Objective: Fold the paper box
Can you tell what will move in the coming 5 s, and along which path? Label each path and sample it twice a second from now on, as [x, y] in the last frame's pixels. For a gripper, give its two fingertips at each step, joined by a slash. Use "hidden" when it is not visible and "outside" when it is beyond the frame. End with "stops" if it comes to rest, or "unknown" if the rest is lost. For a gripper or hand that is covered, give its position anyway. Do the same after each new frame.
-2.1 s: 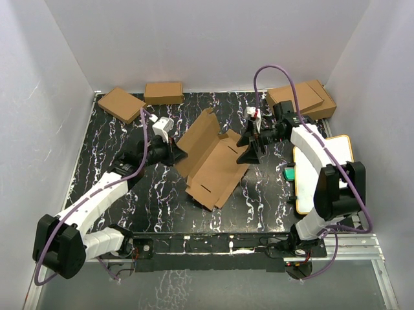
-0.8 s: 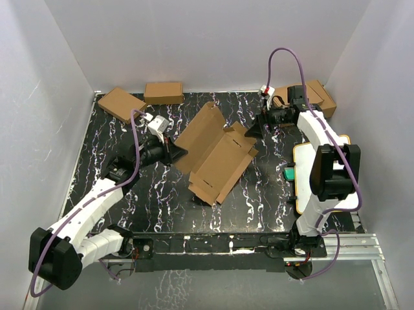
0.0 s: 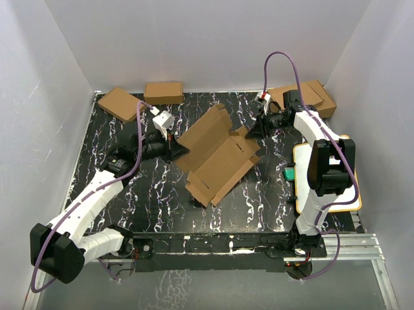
brown cardboard box blank: [215, 156] [213, 154] [208, 146] [210, 154] stops
robot's left gripper: [189, 149]/[190, 150] [188, 143]/[189, 144] [187, 136]/[188, 137] [189, 144]/[190, 145] [188, 143]/[189, 143] [187, 146]/[188, 147] stops
robot's right gripper: [245, 136]/[246, 134] [244, 138]/[245, 138] [239, 131]/[239, 130] [238, 138]/[239, 137] [238, 141]/[239, 139] [242, 150]/[243, 148] [241, 151]/[242, 147] [243, 150]/[246, 144] [245, 152]/[249, 144] [249, 148]/[255, 133] [242, 143]/[246, 130]

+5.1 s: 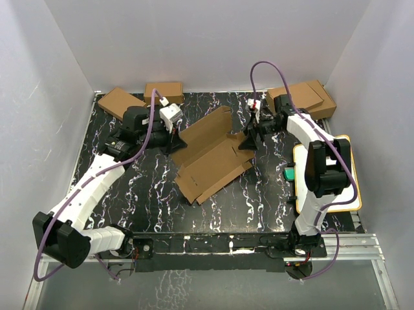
brown cardboard box blank: [210, 156] [210, 154] [206, 135] [206, 141] [206, 146] [206, 151] [207, 154] [202, 152] [195, 150] stops
robot's left gripper: [187, 144]/[188, 145] [187, 142]/[188, 143] [190, 128]/[191, 129] [193, 136]/[194, 137] [193, 140]/[194, 140] [194, 144]/[195, 145] [194, 146]/[195, 147] [191, 148]/[192, 149] [184, 144]/[185, 144] [184, 150]/[185, 151] [185, 149]/[185, 150]
robot's right gripper: [238, 147]/[241, 135] [238, 142]/[238, 141] [235, 125]/[235, 124] [234, 136]/[235, 136] [234, 141]/[235, 140] [235, 150]/[236, 148] [236, 154]/[237, 152] [231, 154]/[231, 153] [220, 147]/[221, 145] [222, 155]/[224, 151] [230, 154]/[233, 145]

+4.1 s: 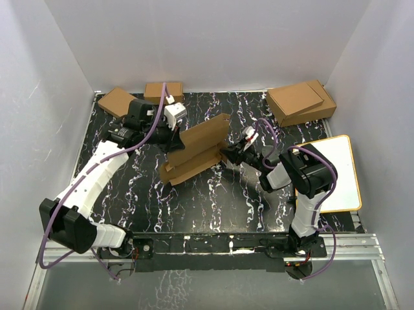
robot's right gripper: [220, 149]/[222, 147] [223, 154]/[226, 149] [231, 149]/[234, 138] [237, 125]/[239, 122] [227, 143]/[229, 138] [227, 153]/[227, 146] [222, 160]/[223, 152] [220, 152]/[221, 146] [220, 150]/[220, 147] [218, 150]/[219, 146] [216, 150]/[217, 146]

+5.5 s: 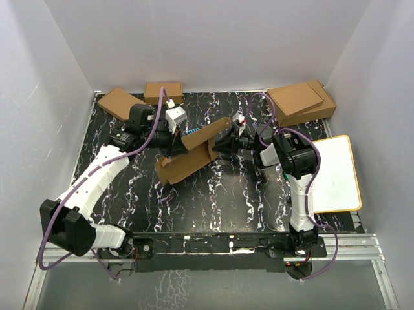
brown cardboard box blank: [190, 152] [190, 153] [193, 157] [197, 160] [201, 164] [206, 168] [206, 169] [206, 169] [206, 167] stops
robot's left gripper: [189, 151]/[189, 152] [188, 151]/[189, 152] [182, 143]/[184, 143] [164, 133]/[183, 140] [161, 146]/[180, 147] [160, 165]/[177, 159] [166, 174]/[178, 164] [169, 173]/[179, 163] [175, 167]/[178, 164] [179, 160]/[180, 160] [181, 160]/[182, 160]
robot's right gripper: [212, 148]/[213, 145] [211, 147]/[212, 145] [210, 148]/[210, 146] [213, 146]/[213, 144] [231, 159]/[231, 159] [237, 160]/[238, 159] stops

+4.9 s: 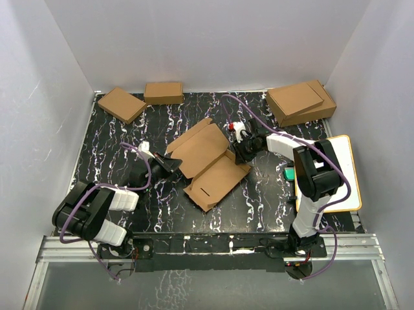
robot's left gripper: [181, 160]/[182, 160] [181, 159]/[182, 159] [181, 161]/[182, 161] [183, 162]/[183, 162] [182, 161]/[183, 161] [182, 162]/[182, 162] [183, 157]/[184, 157] [192, 147]/[193, 148] [168, 138]/[183, 138] [169, 159]/[181, 154] [177, 160]/[186, 153]
robot's right gripper: [236, 163]/[238, 161] [236, 159]/[237, 158] [234, 162]/[237, 159] [236, 160]/[237, 160] [235, 162]/[240, 157] [238, 163]/[241, 159] [236, 165]/[241, 158] [245, 152]/[250, 144] [245, 153]/[250, 145] [241, 158]/[244, 154] [240, 155]/[243, 152]

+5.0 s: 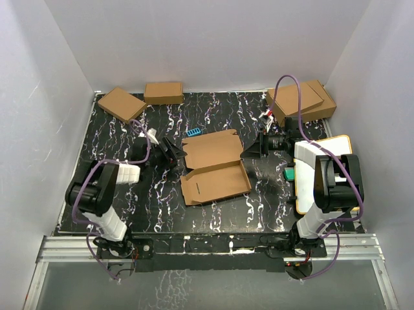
robot's left gripper: [177, 161]/[186, 153] [186, 155]/[189, 152] [188, 148]/[188, 148] [188, 147]/[189, 147] [189, 147]/[189, 147] [191, 147]/[192, 147] [191, 147]/[192, 148] [174, 144]/[182, 145] [175, 161]/[176, 161] [183, 171]/[184, 171] [189, 170]/[190, 170]
robot's right gripper: [240, 155]/[243, 152] [243, 154]/[246, 151] [246, 151]/[250, 148] [249, 152]/[253, 148] [244, 154]/[247, 151] [239, 155]/[242, 152] stops

